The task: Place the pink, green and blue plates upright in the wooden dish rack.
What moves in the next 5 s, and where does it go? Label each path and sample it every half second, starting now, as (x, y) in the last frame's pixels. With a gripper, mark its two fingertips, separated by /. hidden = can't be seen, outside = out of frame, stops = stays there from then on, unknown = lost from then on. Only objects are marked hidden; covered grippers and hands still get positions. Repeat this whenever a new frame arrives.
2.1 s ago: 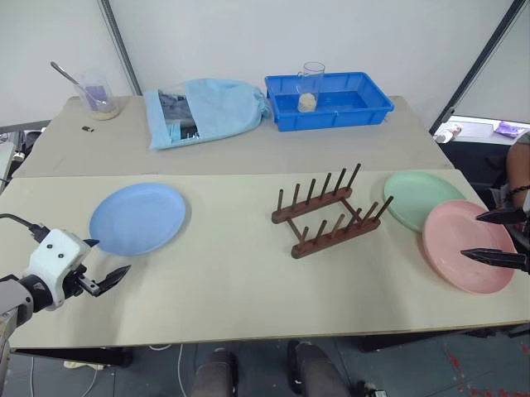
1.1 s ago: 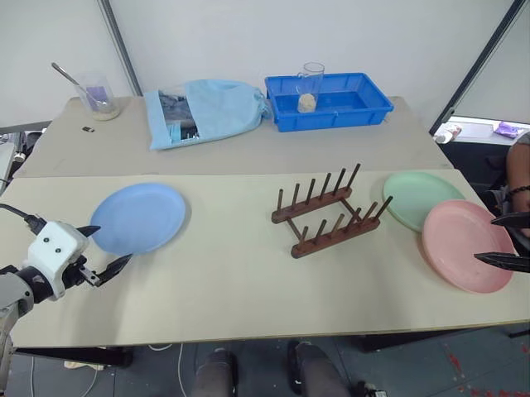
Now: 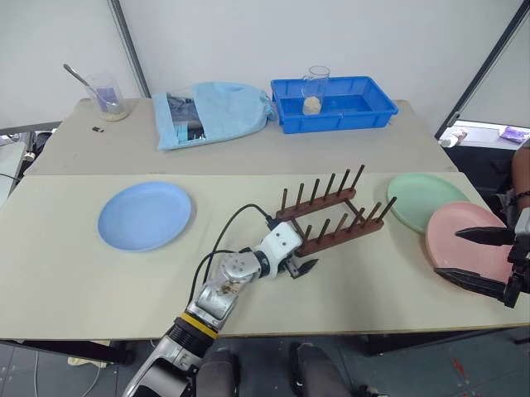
wooden dish rack: (334, 216) (333, 217) (344, 225) (353, 228) (350, 227) (350, 224) (347, 210) (347, 205) stops
pink plate: (473, 249) (474, 250) (477, 251) (477, 251) (475, 249) (474, 249) (473, 248) (475, 248) (470, 246) (474, 244) (480, 205)
left gripper: (301, 240)/(319, 259) (301, 244)/(308, 254) (301, 243)/(304, 257) (302, 246)/(304, 259) (281, 252)/(281, 265) (306, 246)/(312, 261) (309, 224)/(313, 234) (308, 219)/(313, 237) (308, 223)/(311, 267) (322, 226)/(316, 278) (317, 217)/(313, 269)
right gripper: (455, 233)/(433, 270) (450, 236)/(429, 273) (446, 247)/(424, 284) (432, 256)/(414, 288) (413, 261)/(402, 279) (396, 251)/(384, 261) (386, 233)/(375, 242) (398, 230)/(381, 242) (451, 237)/(420, 257) (445, 248)/(425, 259) (447, 221)/(439, 226)

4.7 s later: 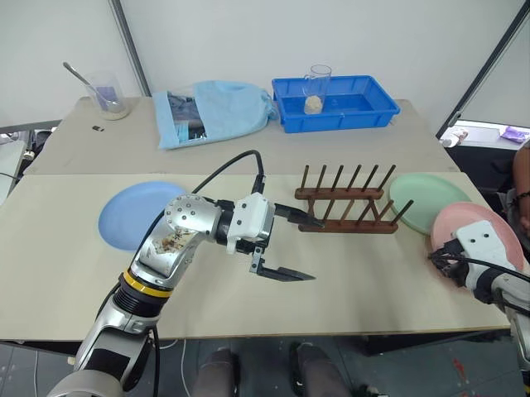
pink plate: (478, 244) (482, 179) (449, 112) (420, 125) (418, 154) (414, 167) (409, 178) (406, 177) (401, 175) (402, 175) (390, 171)
green plate: (432, 204) (430, 203) (432, 204) (434, 205) (434, 205) (434, 205) (434, 205) (430, 204) (425, 201) (424, 197) (507, 98)
blue plate: (145, 216) (143, 216) (144, 216) (144, 216) (143, 216) (143, 216) (143, 216) (143, 217) (139, 220) (140, 220) (132, 223)
left gripper: (325, 225)/(316, 278) (313, 212)/(310, 263) (303, 198)/(304, 247) (301, 194)/(302, 244) (304, 190)/(306, 241) (307, 187)/(309, 240) (311, 184)/(312, 238) (307, 196)/(307, 247) (306, 200)/(307, 251) (305, 201)/(307, 251) (294, 190)/(301, 238)
right gripper: (438, 251)/(428, 257) (453, 200)/(446, 206) (441, 130)/(438, 134) (433, 122)/(429, 125) (437, 142)/(434, 145) (438, 143)/(434, 146) (437, 138)/(432, 141) (456, 176)/(441, 193) (433, 220)/(417, 235) (426, 215)/(418, 219) (494, 131)/(488, 136)

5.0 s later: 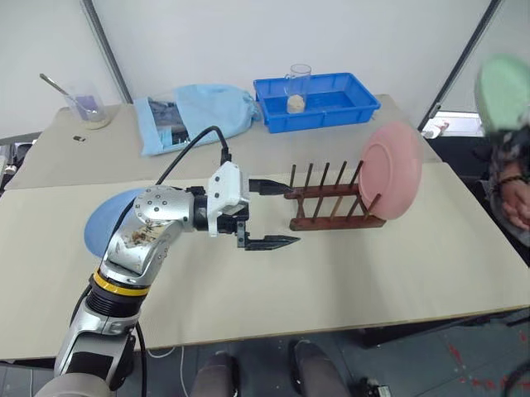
pink plate: (390, 171) (405, 176) (405, 176) (404, 175) (405, 175) (402, 175) (400, 174) stops
green plate: (507, 98) (416, 76) (378, 121) (372, 147) (368, 169) (364, 174) (361, 174) stops
blue plate: (132, 223) (140, 220) (140, 219) (139, 219) (139, 219) (136, 221) (135, 220) (133, 219) (132, 221) (130, 220) (146, 208)
left gripper: (294, 190)/(301, 238) (275, 185)/(283, 233) (279, 185)/(286, 234) (281, 186)/(288, 235) (282, 186)/(290, 235) (253, 172)/(273, 211) (203, 192)/(222, 219) (148, 222)/(164, 236) (96, 240)/(108, 245) (113, 247)/(122, 251) (114, 232)/(120, 237)
right gripper: (494, 131)/(488, 136) (422, 93)/(417, 97) (392, 125)/(388, 128) (384, 146)/(381, 149) (379, 149)/(375, 151) (392, 120)/(372, 144) (369, 129)/(351, 163) (334, 150)/(325, 189) (317, 161)/(312, 203) (311, 162)/(307, 204) (310, 160)/(307, 203)

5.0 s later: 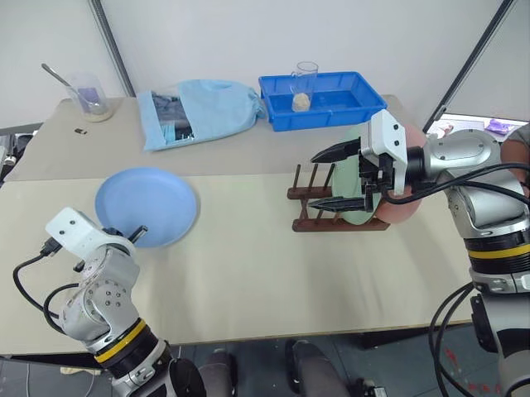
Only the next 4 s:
blue plate: (146, 208) (187, 183) (229, 158) (229, 157) (228, 122) (259, 110) (297, 128) (321, 145) (319, 167)
left gripper: (114, 232)/(120, 237) (151, 200)/(156, 204) (187, 168)/(191, 172) (183, 151)/(189, 156) (157, 146)/(178, 153) (189, 158)/(214, 183) (232, 163)/(252, 201) (245, 163)/(263, 203) (247, 168)/(263, 209)
right gripper: (310, 160)/(307, 203) (276, 165)/(272, 189) (242, 170)/(238, 174) (248, 182)/(243, 186) (242, 156)/(236, 162) (265, 140)/(261, 145) (299, 146)/(296, 149) (321, 153)/(318, 156) (320, 155)/(316, 158)

